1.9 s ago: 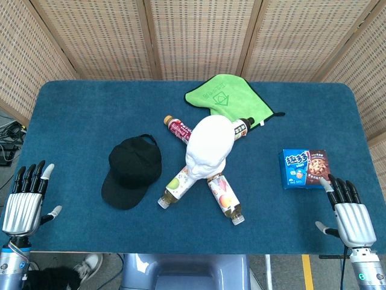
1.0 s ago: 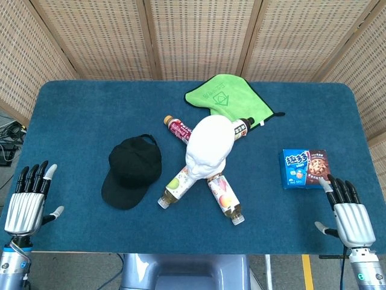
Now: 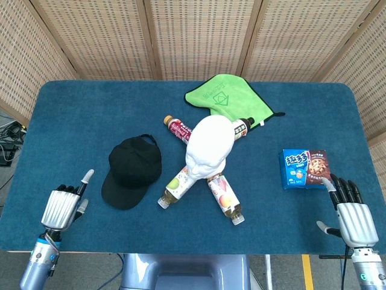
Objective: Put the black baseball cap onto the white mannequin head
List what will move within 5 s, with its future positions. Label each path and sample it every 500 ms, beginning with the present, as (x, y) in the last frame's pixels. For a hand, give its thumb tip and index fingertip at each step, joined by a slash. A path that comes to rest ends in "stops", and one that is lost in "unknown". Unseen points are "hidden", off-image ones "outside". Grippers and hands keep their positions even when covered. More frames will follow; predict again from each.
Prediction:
black baseball cap: (132, 172) (132, 172) (132, 172) (132, 172) (132, 172) (132, 172) (133, 172) (131, 171) (127, 159) (120, 137) (132, 113)
left robot hand: (87, 200)/(92, 170) (103, 201)/(112, 179) (108, 204)/(116, 185) (110, 201)/(118, 185) (112, 197)/(118, 186) (113, 194)/(118, 185) (114, 192)/(118, 185) (115, 191)/(118, 184) (108, 177)/(111, 170) (100, 156)/(101, 149) (109, 134)/(111, 126)

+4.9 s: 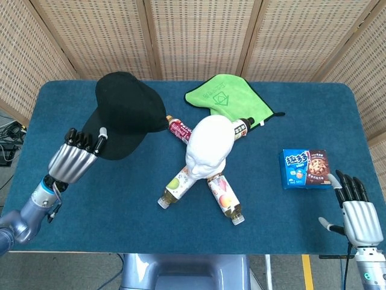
black baseball cap: (124, 116) (166, 101) (204, 118) (211, 127) (211, 137) (210, 137) (212, 135) (211, 137) (211, 140) (208, 144) (207, 146)
left robot hand: (101, 137)/(103, 129) (141, 122)/(144, 114) (180, 137)/(183, 129) (191, 144)/(193, 137) (192, 152)/(194, 146) (191, 152)/(193, 145) (193, 151)/(195, 144) (191, 153)/(194, 146) (191, 155)/(193, 148) (191, 158)/(198, 147) (188, 163)/(208, 153)
right robot hand: (320, 218)/(329, 175) (320, 218)/(330, 175) (327, 215)/(341, 171) stops

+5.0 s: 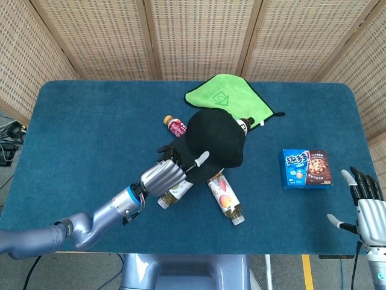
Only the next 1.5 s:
left robot hand: (188, 163)/(208, 153) (171, 166)/(190, 150) (109, 182)/(125, 142) (78, 205)/(75, 163)
right robot hand: (327, 215)/(342, 170) (326, 216)/(340, 172) (324, 217)/(337, 173) (320, 221)/(326, 177)

